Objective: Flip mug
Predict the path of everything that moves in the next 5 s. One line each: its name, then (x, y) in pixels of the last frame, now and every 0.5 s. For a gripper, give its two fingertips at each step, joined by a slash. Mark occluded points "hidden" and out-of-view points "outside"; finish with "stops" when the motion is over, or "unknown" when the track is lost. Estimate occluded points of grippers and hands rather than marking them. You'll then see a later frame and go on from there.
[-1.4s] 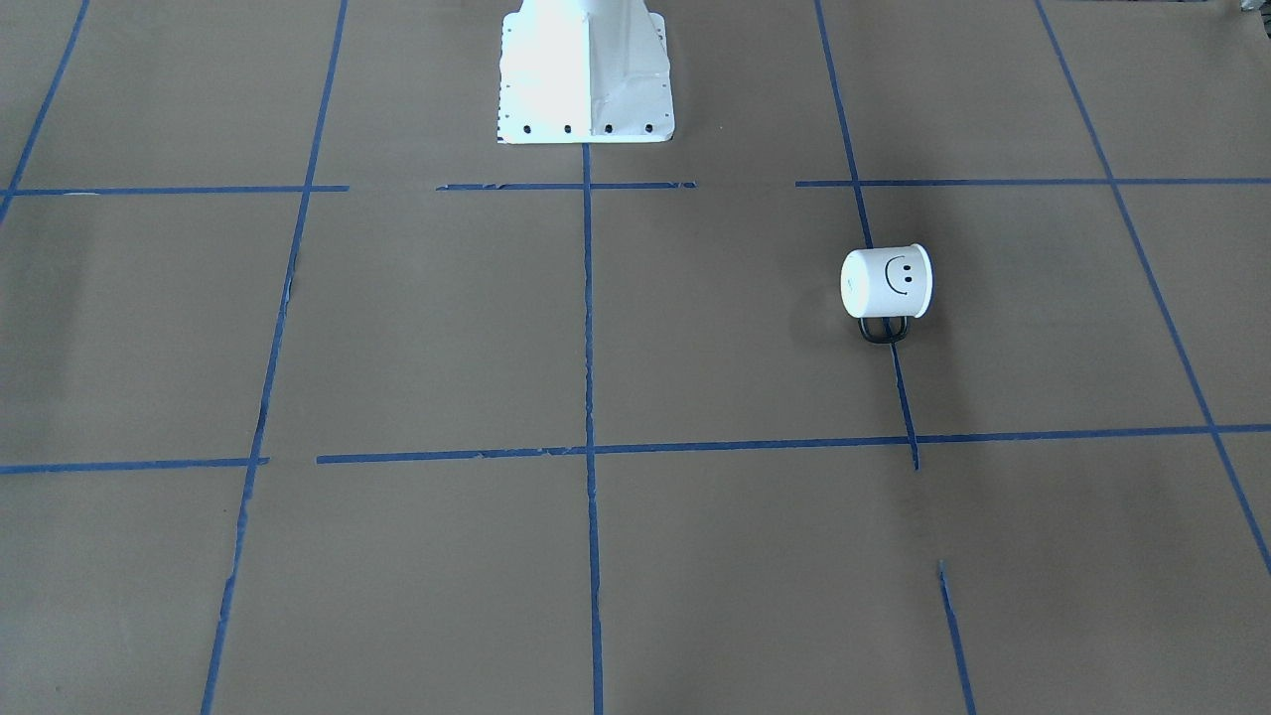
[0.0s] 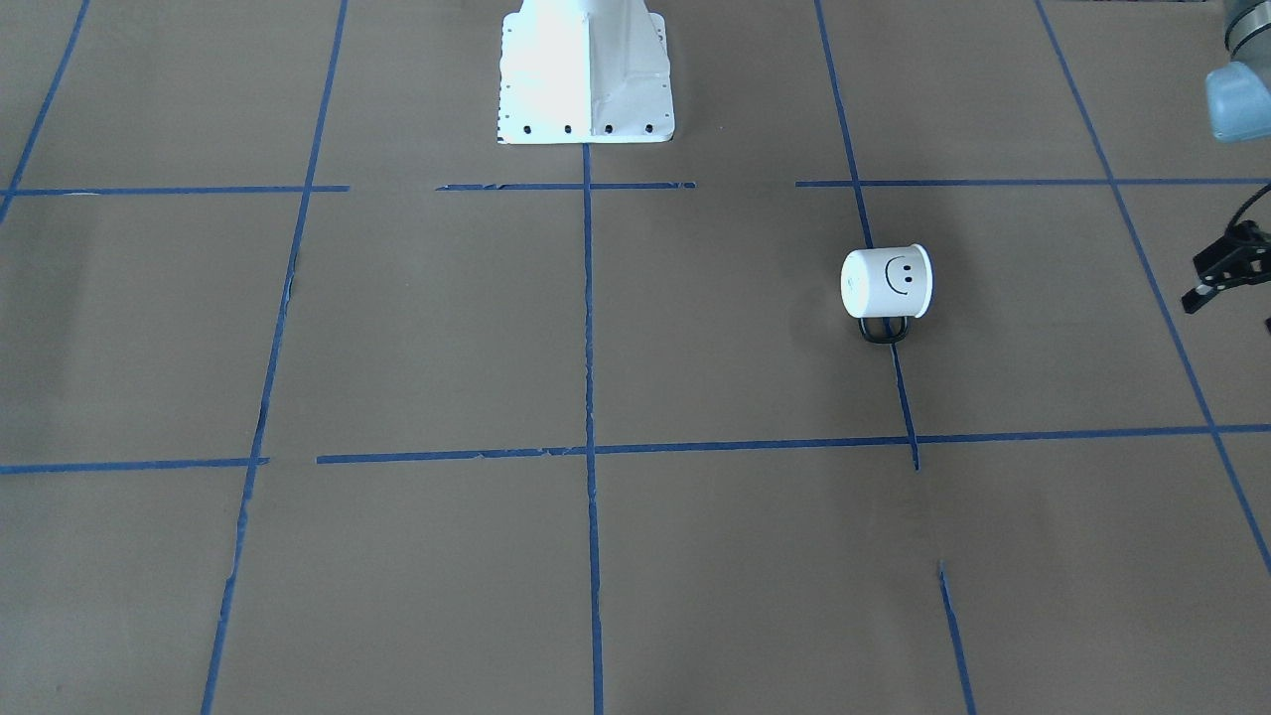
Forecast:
white smiley mug with black handle: (886, 286) (886, 286) (886, 286) (885, 286) (874, 283) (863, 280) (844, 282) (805, 294) (768, 317) (729, 338) (684, 324)
robot's left gripper: outside/(1196, 306) (1052, 334)/(989, 325) (961, 292)/(923, 263) (953, 278)/(927, 240) (903, 286)/(885, 248) (867, 276)/(859, 256) (823, 259)/(822, 257) (786, 283)/(785, 282) (727, 333)/(725, 333) (659, 338)/(656, 338) (590, 328)/(587, 329)

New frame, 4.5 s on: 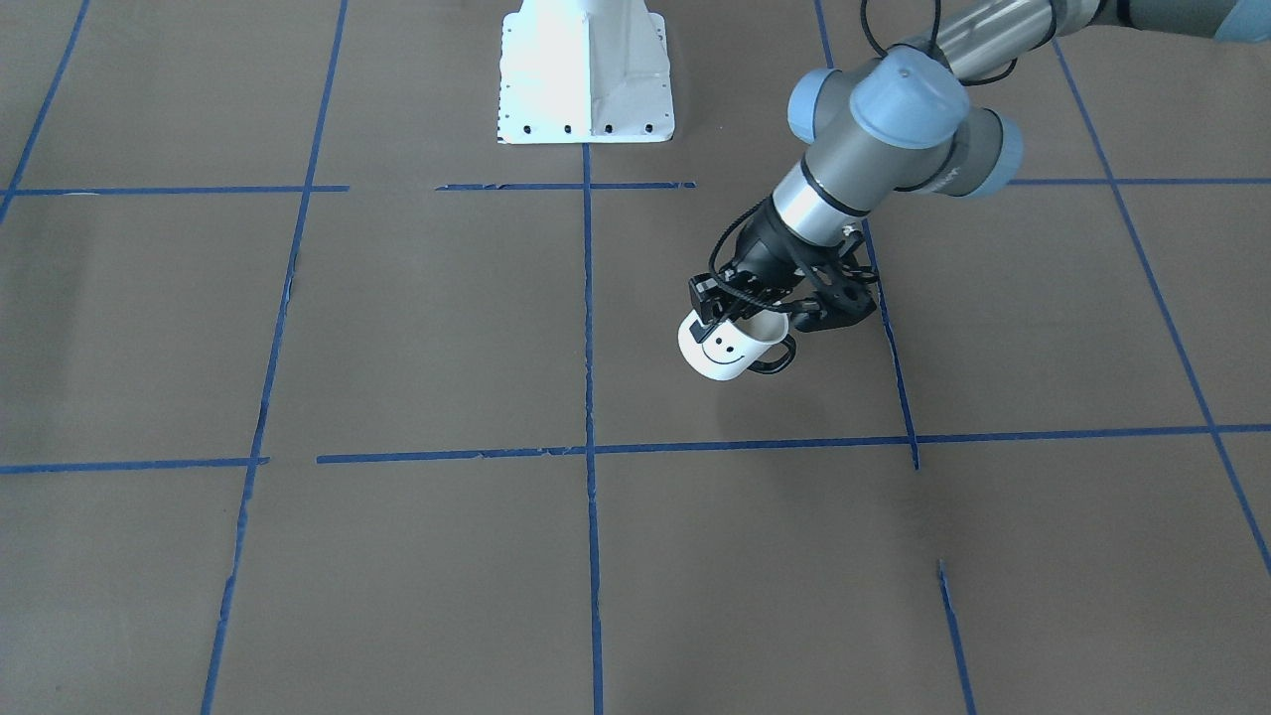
white smiley mug with black handle: (733, 340) (688, 325) (643, 310) (600, 296) stops
robot's left gripper: (665, 340)/(663, 340) (593, 330)/(591, 331) (575, 318)/(570, 320) (604, 306)/(544, 323) (752, 295)/(671, 302) (1124, 336)/(1026, 325) outside outside stops

